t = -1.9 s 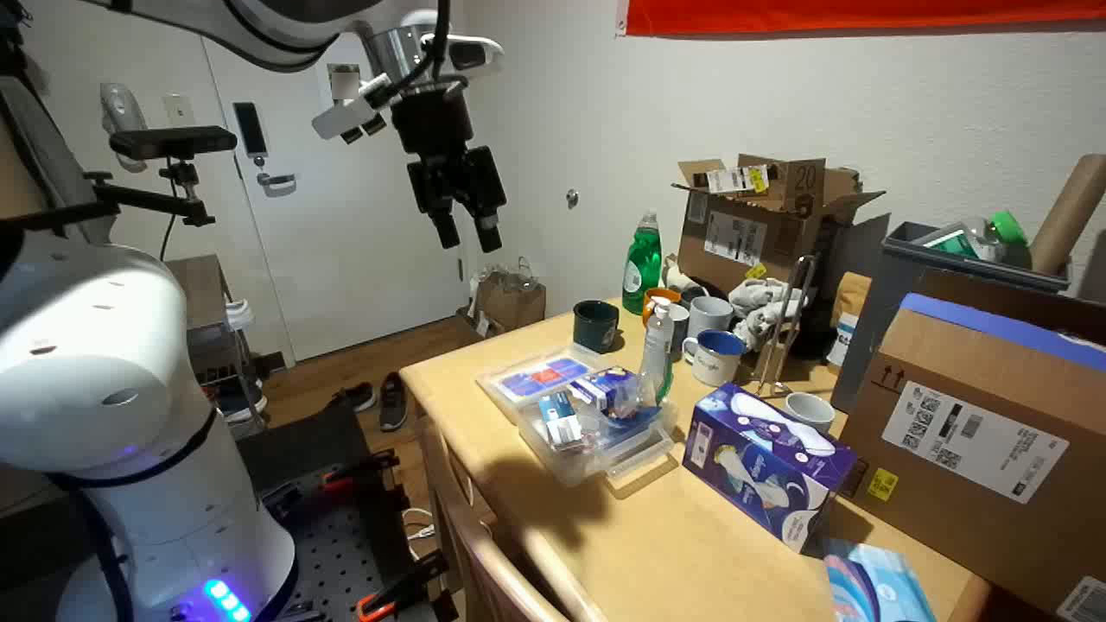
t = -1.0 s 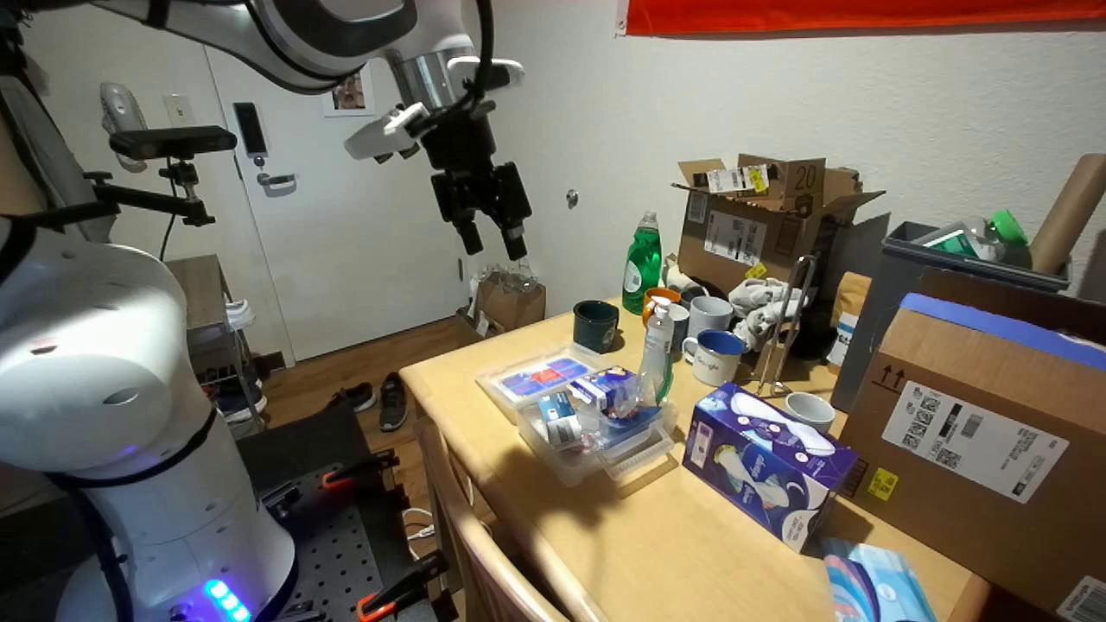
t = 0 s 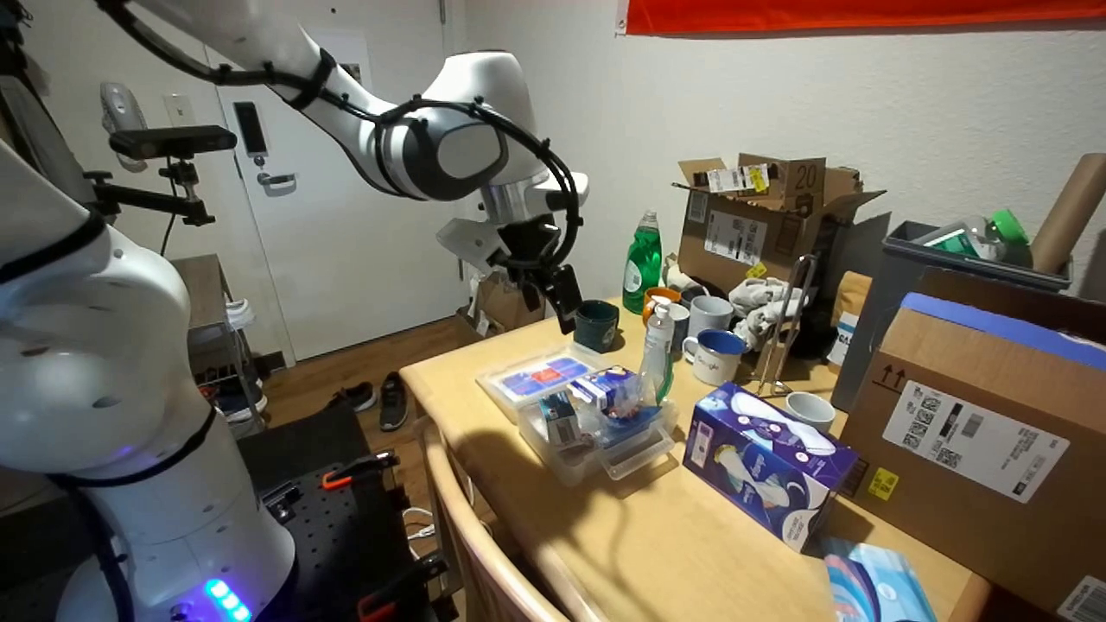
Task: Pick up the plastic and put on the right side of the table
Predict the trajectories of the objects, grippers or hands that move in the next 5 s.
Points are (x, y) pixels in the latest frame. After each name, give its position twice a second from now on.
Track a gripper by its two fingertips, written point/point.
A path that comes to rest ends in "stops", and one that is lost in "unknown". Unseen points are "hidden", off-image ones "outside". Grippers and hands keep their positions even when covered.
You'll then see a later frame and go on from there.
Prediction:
clear plastic zip bag: (646, 385) (646, 385) (646, 385) (646, 385) (646, 385) (646, 385) (643, 382) (648, 373) (653, 359) (661, 338) (674, 322)
gripper: (569, 329)/(535, 309) (597, 342)/(566, 319) (619, 350)/(589, 328) (634, 368)/(604, 345) (642, 379)/(612, 356) (655, 384)/(626, 362) (645, 378)/(632, 368) (640, 375)/(639, 375) (642, 358)/(642, 358) (648, 325)/(647, 325) (661, 307)/(661, 307)

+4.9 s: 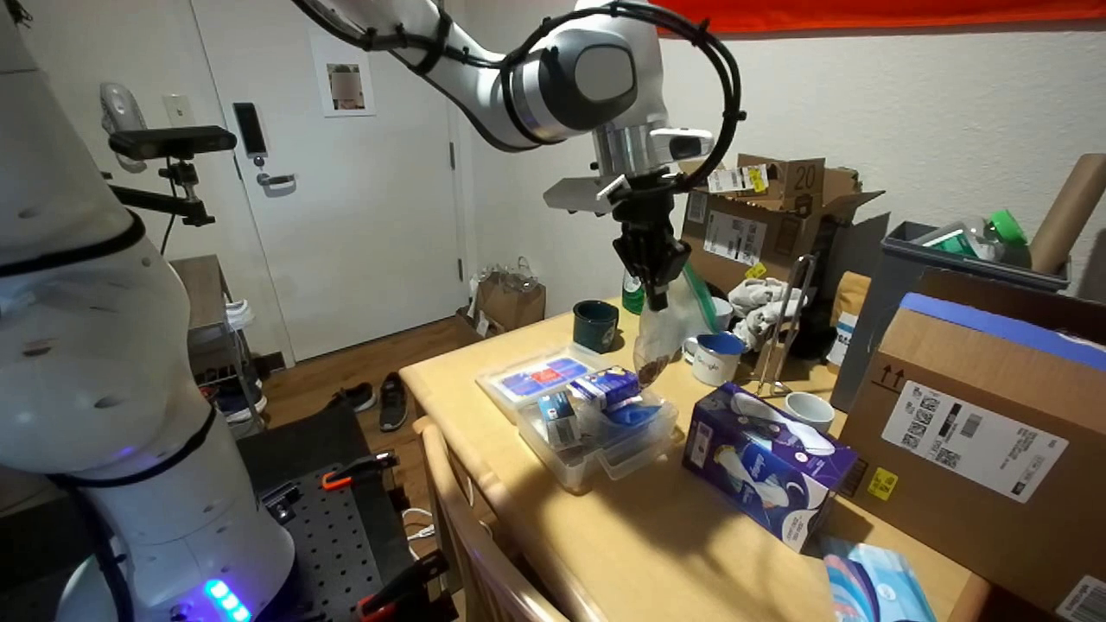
clear plastic zip bag: (674, 321) (676, 329) (684, 367) (694, 406) (703, 446) (700, 465) (698, 485) (704, 505) (717, 509) (727, 486) (752, 502)
gripper: (660, 308)/(659, 307) (663, 308)/(662, 308) (671, 336)/(671, 336) (681, 393)/(680, 393) (690, 434)/(690, 434) (692, 470)/(691, 469) (688, 477)/(688, 477) (695, 497)/(695, 497) (714, 514)/(704, 506) (759, 497)/(709, 469) (790, 439)/(716, 412)

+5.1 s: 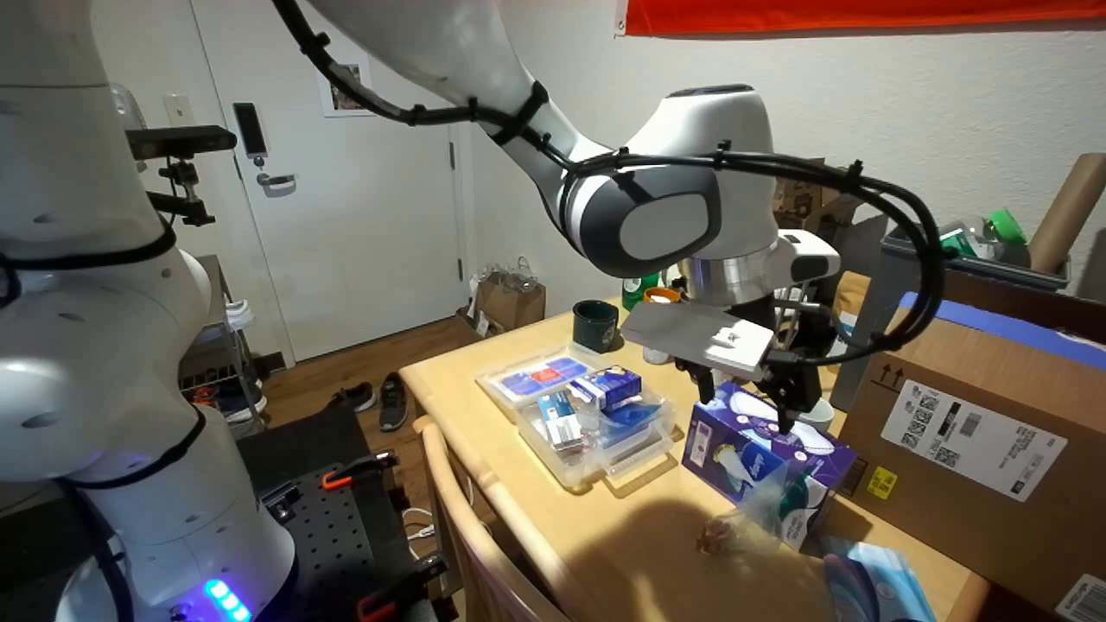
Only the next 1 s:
gripper: (786, 427)/(712, 401) (757, 387)/(686, 368) (728, 375)/(658, 357)

